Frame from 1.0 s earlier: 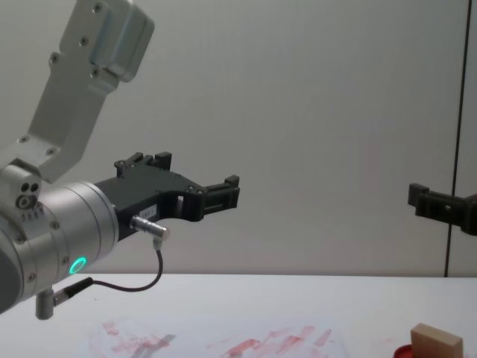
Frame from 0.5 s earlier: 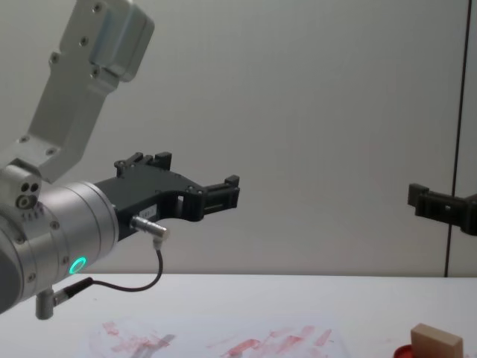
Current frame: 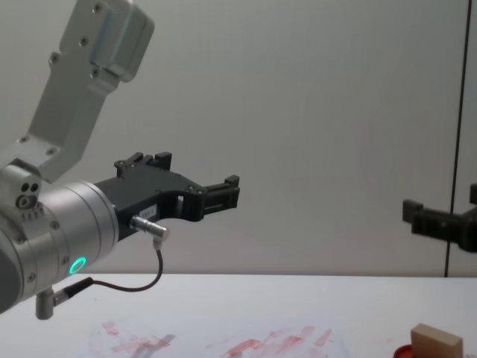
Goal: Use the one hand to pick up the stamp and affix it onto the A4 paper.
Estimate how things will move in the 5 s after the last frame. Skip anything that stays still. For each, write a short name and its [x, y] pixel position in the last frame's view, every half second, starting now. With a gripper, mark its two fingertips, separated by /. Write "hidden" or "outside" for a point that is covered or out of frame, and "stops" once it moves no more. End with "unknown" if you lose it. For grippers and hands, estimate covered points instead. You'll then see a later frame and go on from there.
wooden block stamp: [437, 347] [437, 347] [437, 347] [437, 347] [437, 347] [436, 342] [419, 316] [376, 300] [346, 329] [334, 356] [331, 357]
right gripper: [411, 210]/[476, 194] [411, 259]/[468, 235] [413, 300]/[464, 272] [413, 330]/[460, 302] [418, 348]/[454, 324] [428, 344]/[449, 329] [415, 315]/[431, 305] [373, 298]/[388, 287] [342, 330]/[357, 317] [329, 357]/[345, 344] [326, 357]/[341, 352]

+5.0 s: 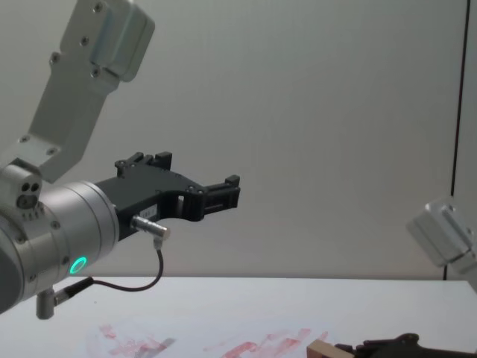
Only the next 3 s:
wooden block stamp: [331, 357] [332, 357] [373, 297] [406, 309] [421, 329] [424, 347] [424, 348]
right gripper: [326, 357]/[341, 352] [327, 357]/[344, 349] [367, 296]/[385, 286] [403, 309]/[419, 299] [418, 330]/[433, 320] [416, 338]/[440, 320] [408, 332]/[446, 310]

